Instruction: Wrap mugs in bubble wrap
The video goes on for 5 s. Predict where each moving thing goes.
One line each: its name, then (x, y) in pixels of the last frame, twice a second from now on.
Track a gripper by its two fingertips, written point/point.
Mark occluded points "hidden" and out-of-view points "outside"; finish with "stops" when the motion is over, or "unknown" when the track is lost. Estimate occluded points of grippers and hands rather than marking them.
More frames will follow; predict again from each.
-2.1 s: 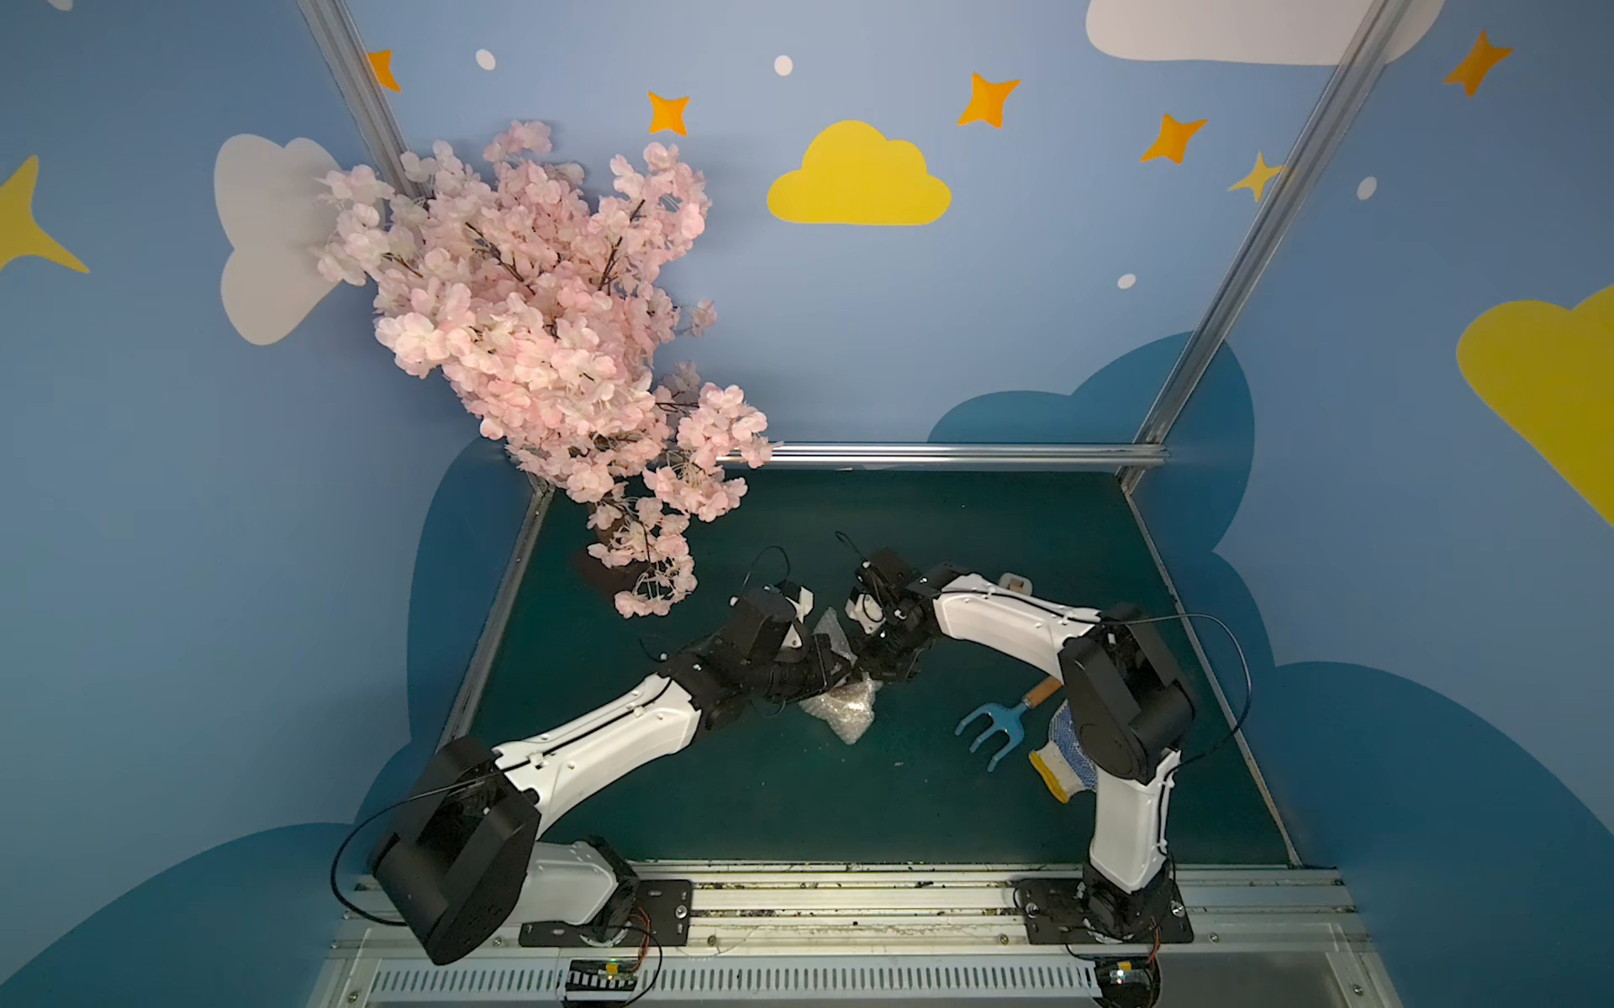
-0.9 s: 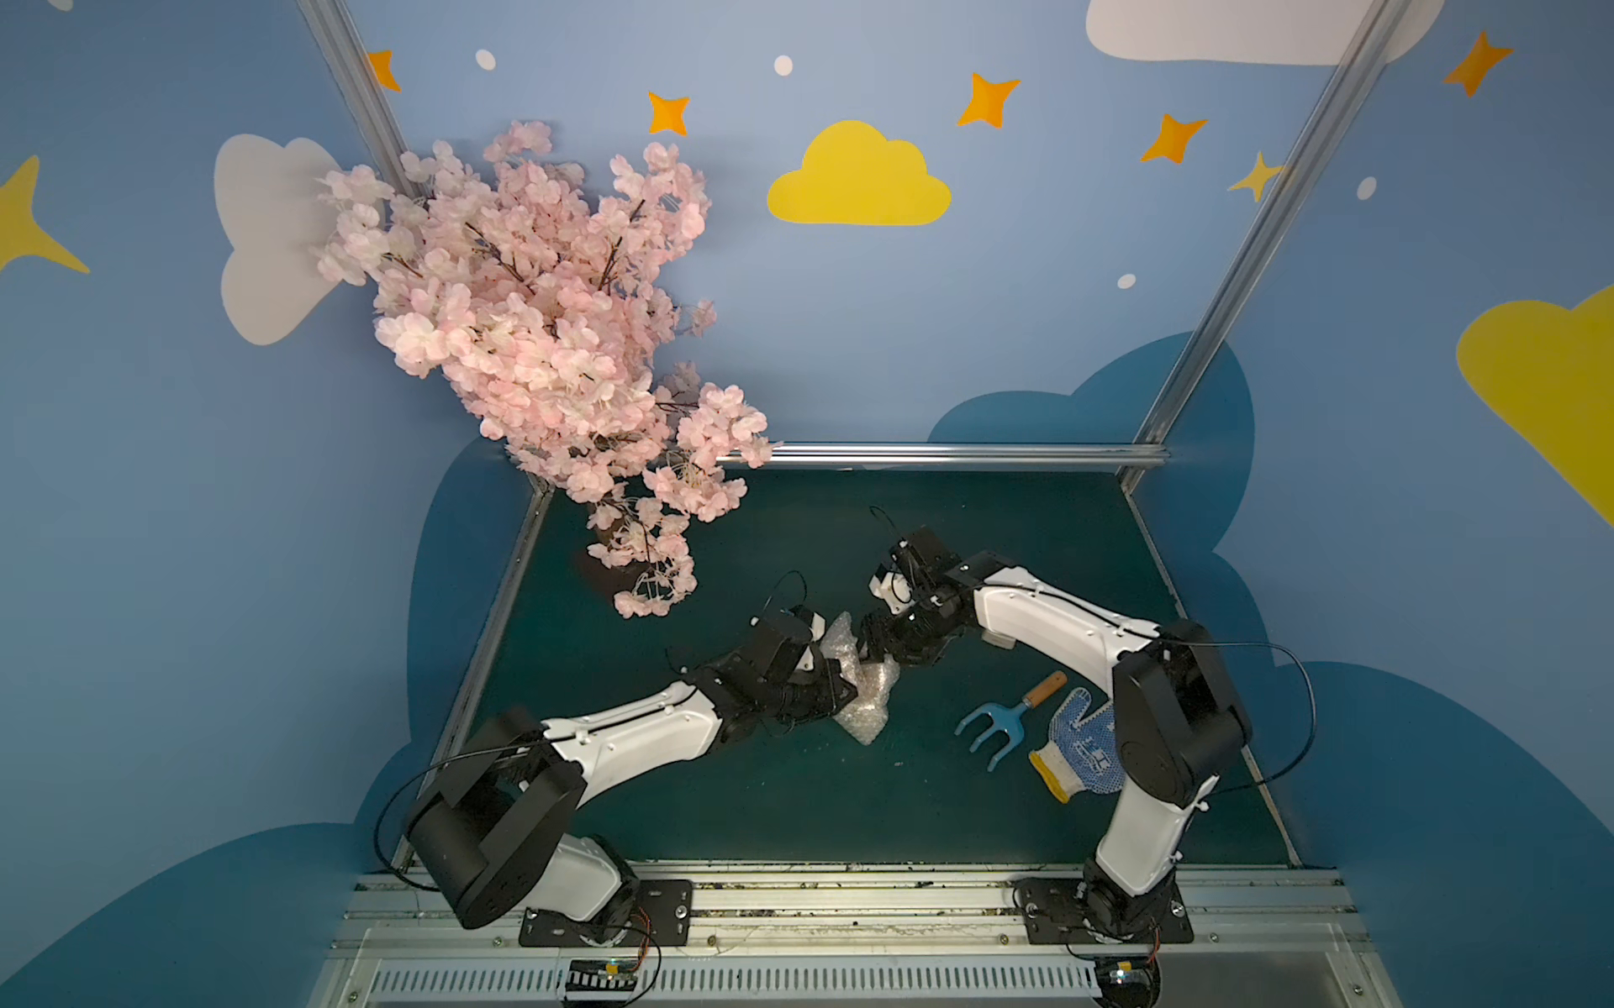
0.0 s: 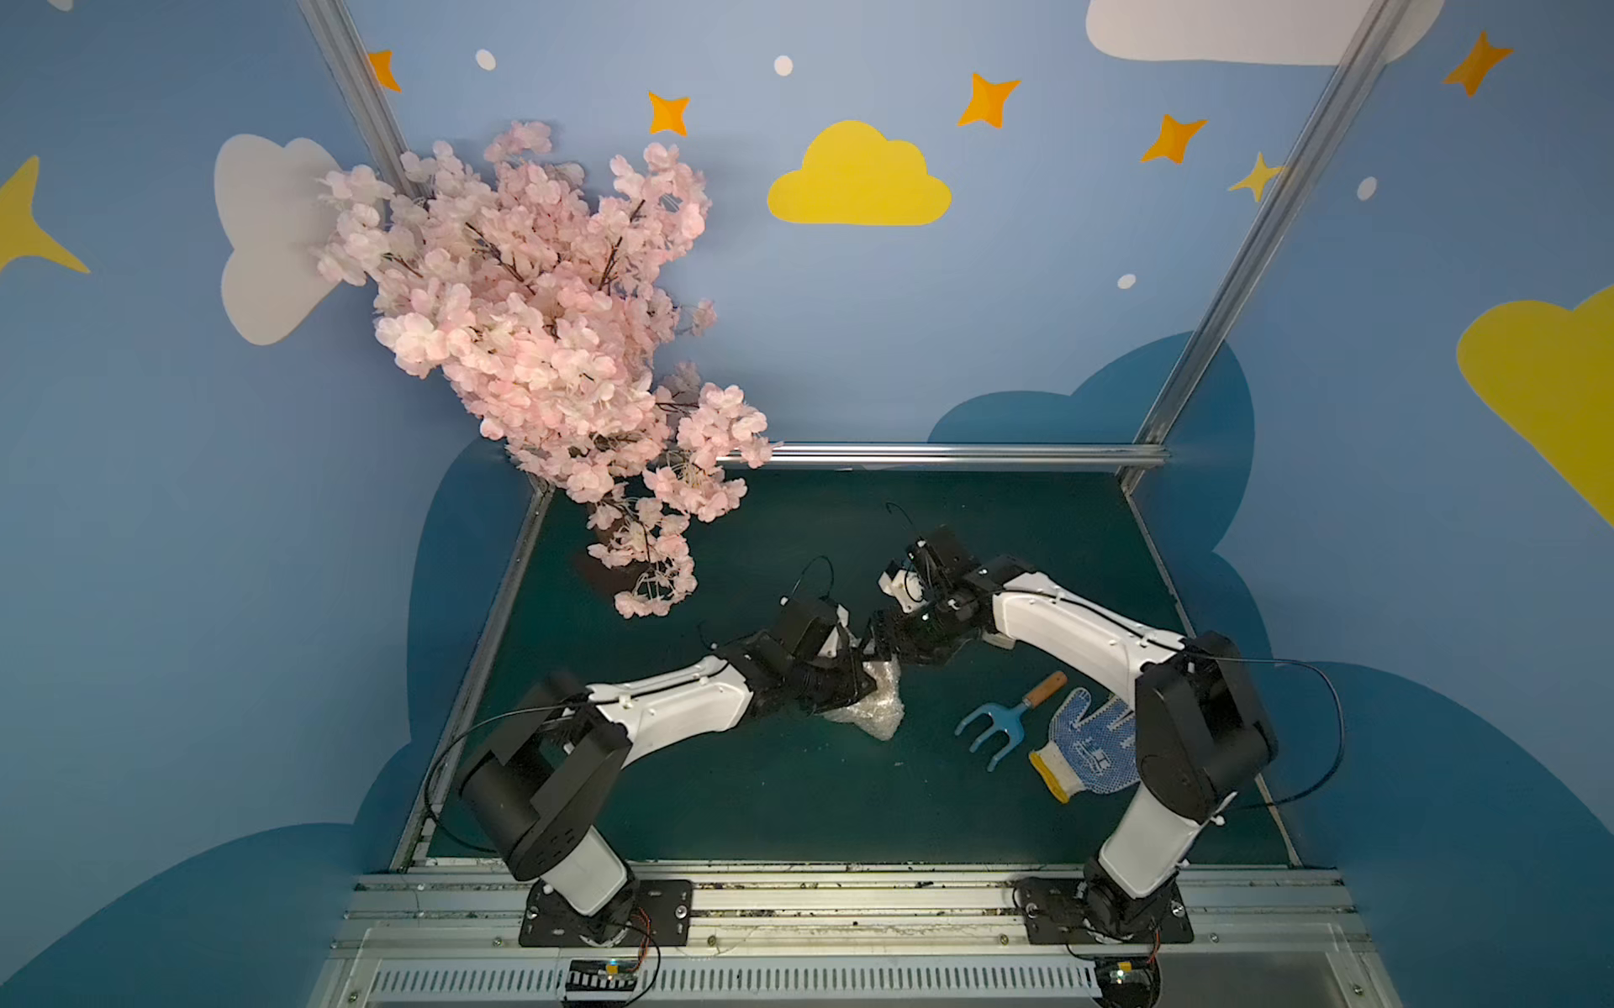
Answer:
right gripper: (865, 645)/(883, 658) (863, 654)/(880, 667) (864, 659)/(884, 677) (864, 660)/(882, 678) (873, 662)/(884, 677) (887, 668)/(888, 683) (877, 676)/(879, 691) stops

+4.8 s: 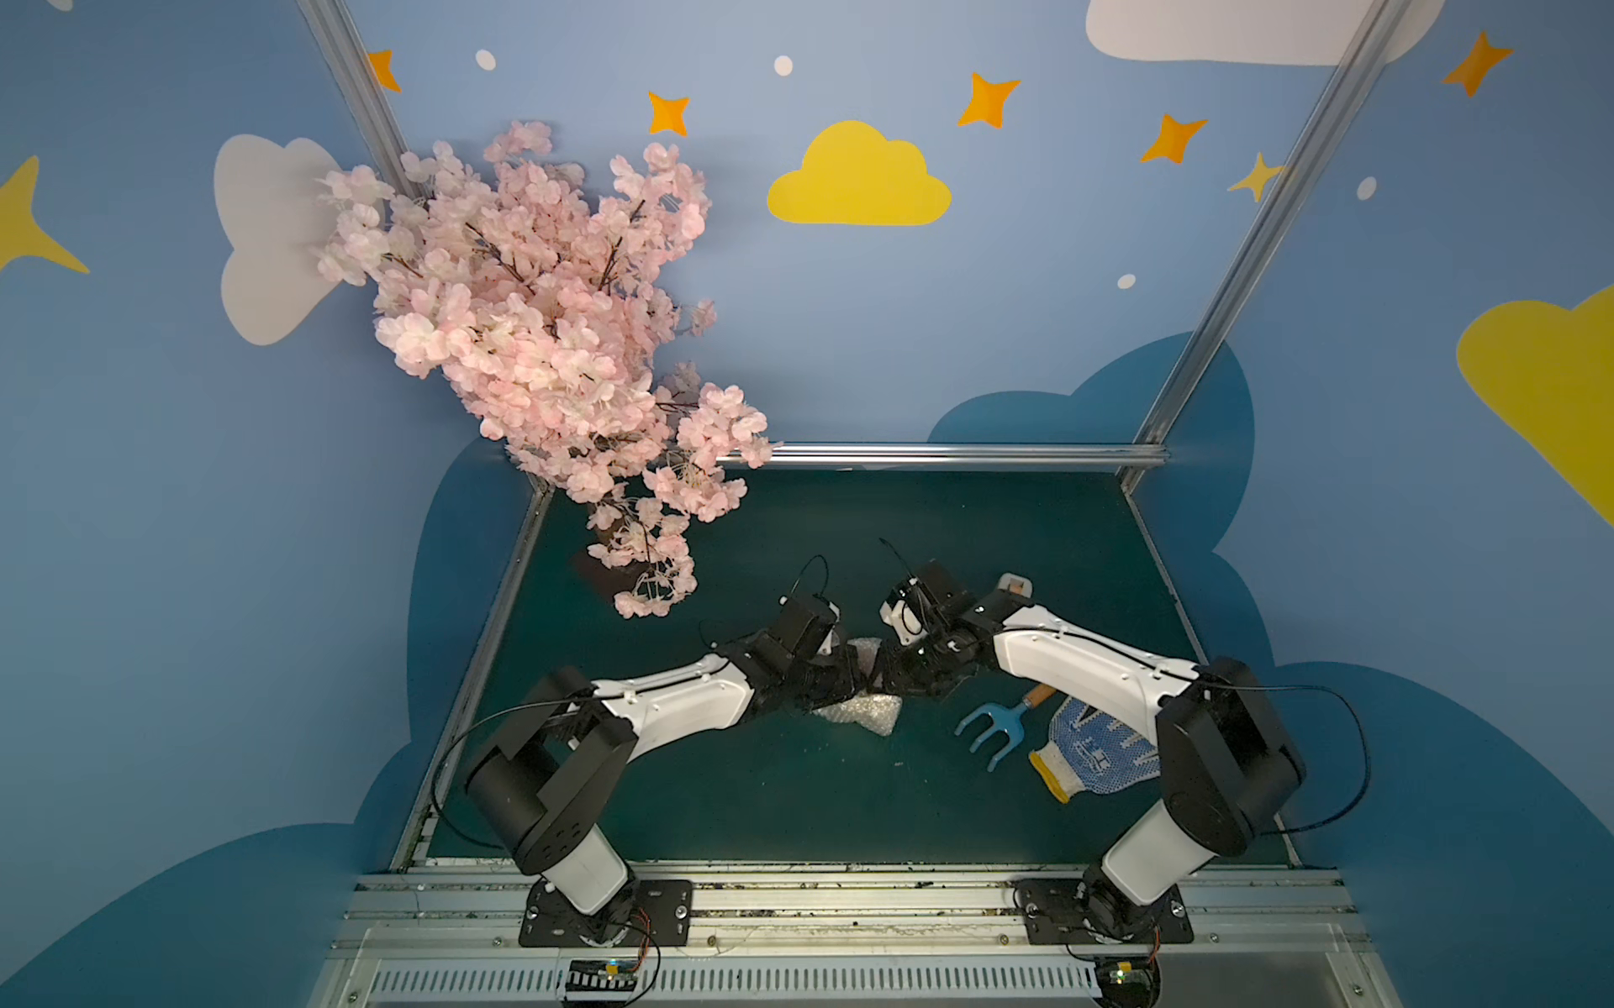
left gripper: (865, 685)/(860, 673) (863, 663)/(870, 645) (799, 696)/(803, 670) (793, 711)/(793, 681) (811, 701)/(812, 675) (825, 693)/(828, 669) (835, 689)/(836, 668) (839, 688)/(839, 668) (840, 688)/(840, 668) (830, 690)/(832, 667) (816, 693)/(822, 666)

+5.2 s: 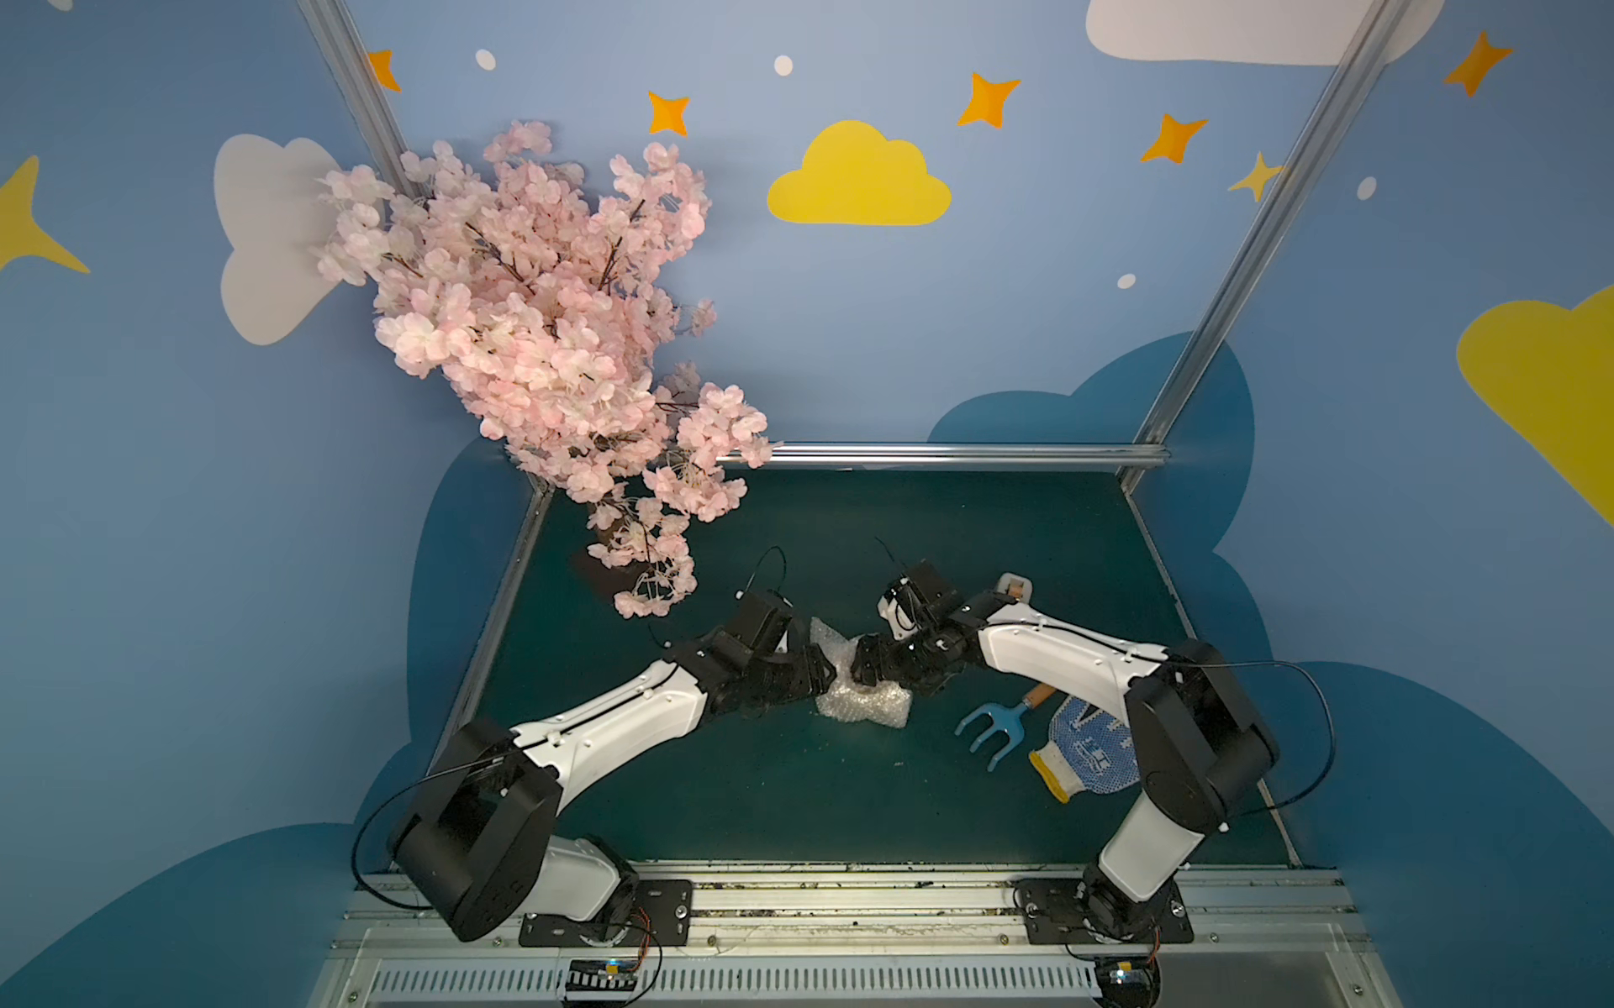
left gripper: (825, 690)/(832, 668) (836, 690)/(844, 670) (846, 685)/(856, 668) (854, 681)/(863, 667) (862, 669)/(877, 654) (860, 662)/(874, 645) (858, 655)/(871, 635) (853, 669)/(863, 649) (856, 675)/(863, 659) stops
right gripper: (852, 668)/(865, 683) (857, 665)/(871, 681) (875, 651)/(892, 668) (887, 650)/(902, 666) (892, 641)/(907, 658) (886, 645)/(900, 662) (879, 649)/(892, 667) (872, 662)/(885, 680) (887, 658)/(899, 680) (954, 633)/(965, 658) (1021, 612)/(1038, 630)

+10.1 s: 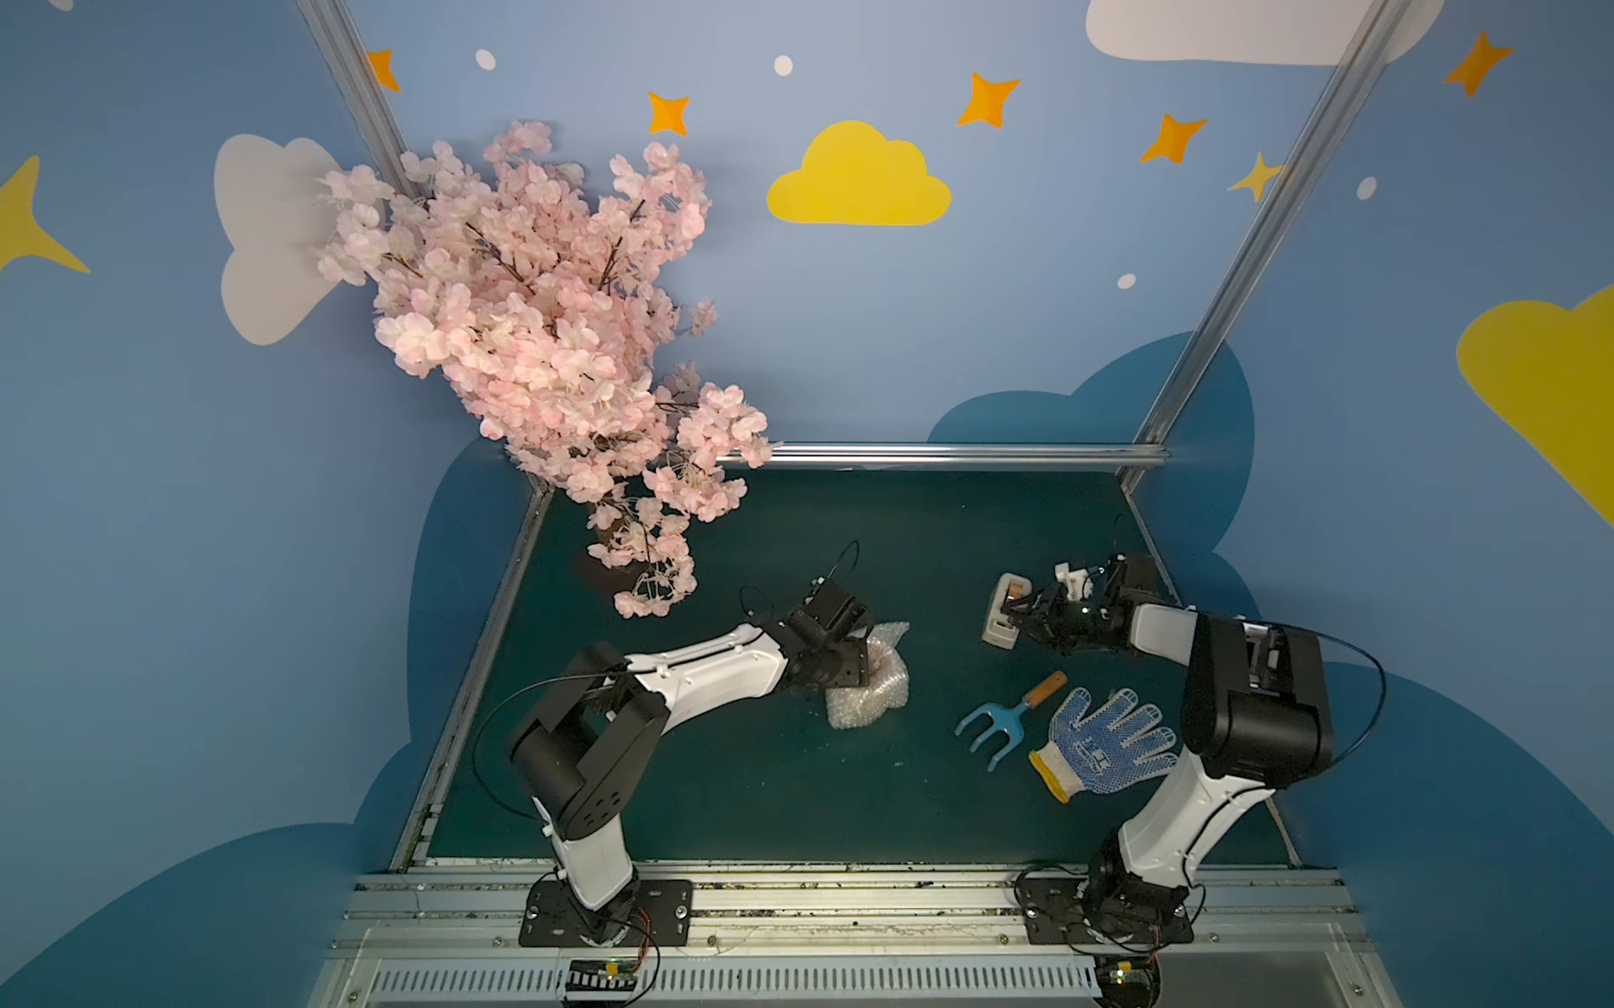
clear tape strip: (1001, 625) (1001, 625) (1001, 625) (1001, 616) (999, 620) (996, 636) (996, 648) (997, 651) (1002, 660) (990, 649) (950, 634)
right gripper: (1001, 605)/(1011, 620) (999, 609)/(1007, 618) (999, 608)/(1004, 613) (999, 603)/(1002, 608) (991, 622)/(994, 627) (989, 644)/(991, 649) (991, 658)/(994, 663) (992, 655)/(995, 661) (1002, 665)/(1005, 670) (990, 656)/(993, 661) (951, 641)/(954, 646)

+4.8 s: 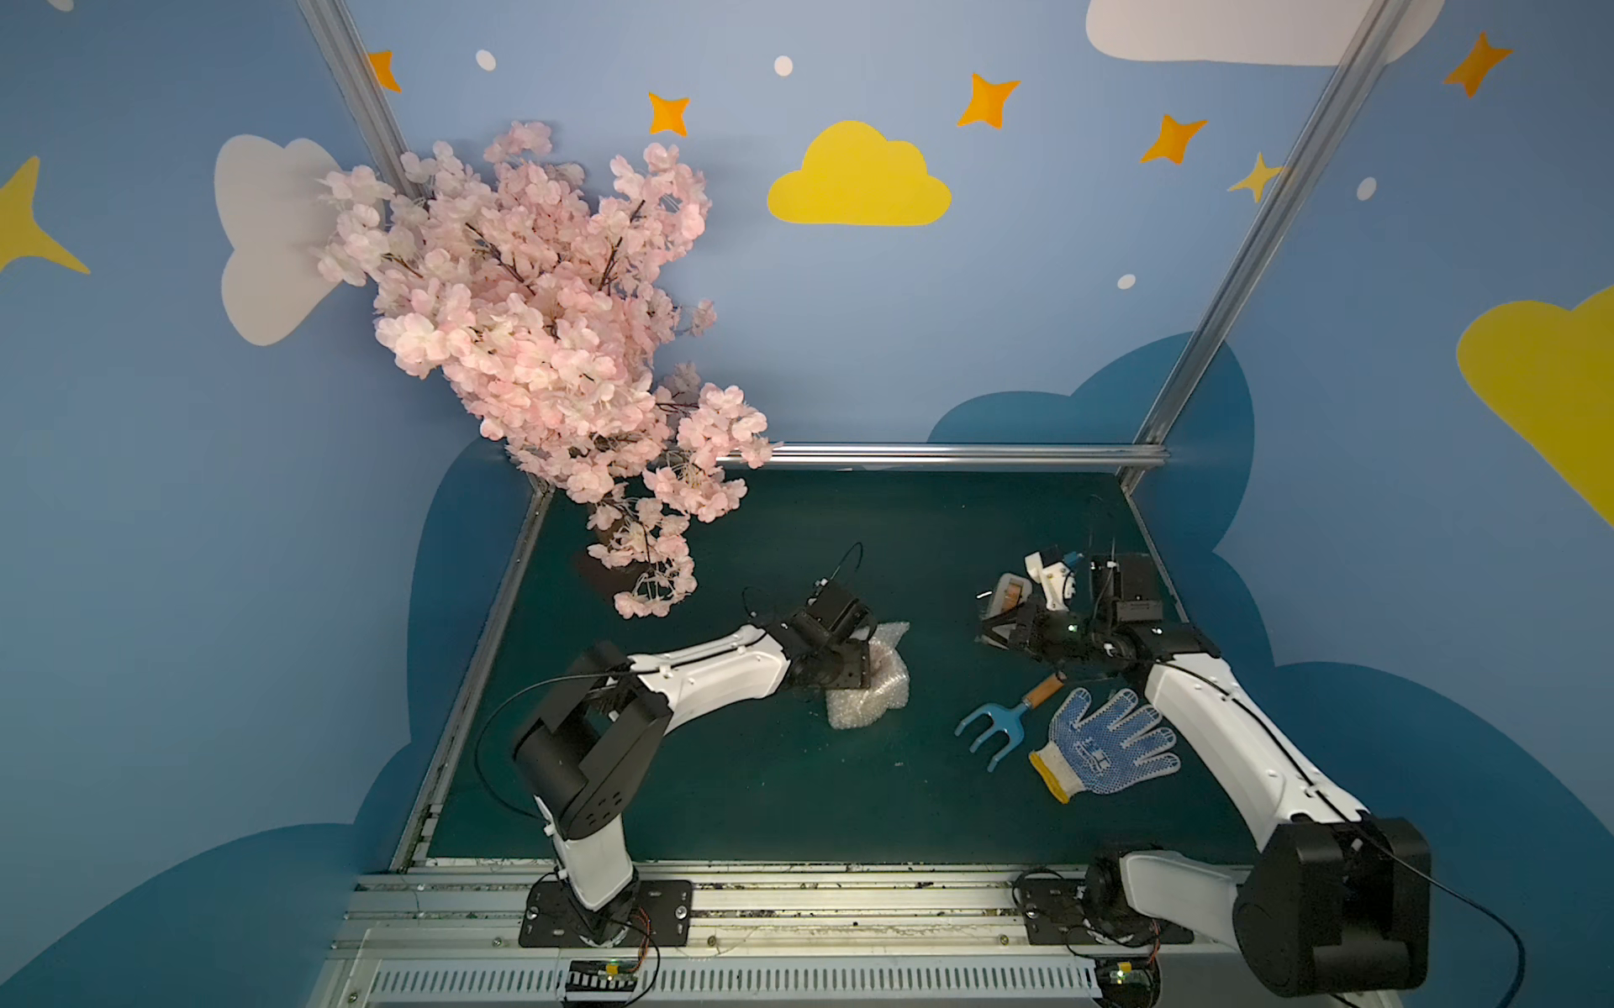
clear tape strip: (973, 627) (916, 643) (888, 658) stops
right gripper: (973, 635)/(976, 640) (918, 651)/(920, 656) (886, 664)/(889, 669) (874, 670)/(876, 675) (873, 670)/(882, 686) (880, 670)/(901, 702) (880, 670)/(907, 701) (893, 656)/(915, 684) (889, 659)/(909, 680) stops

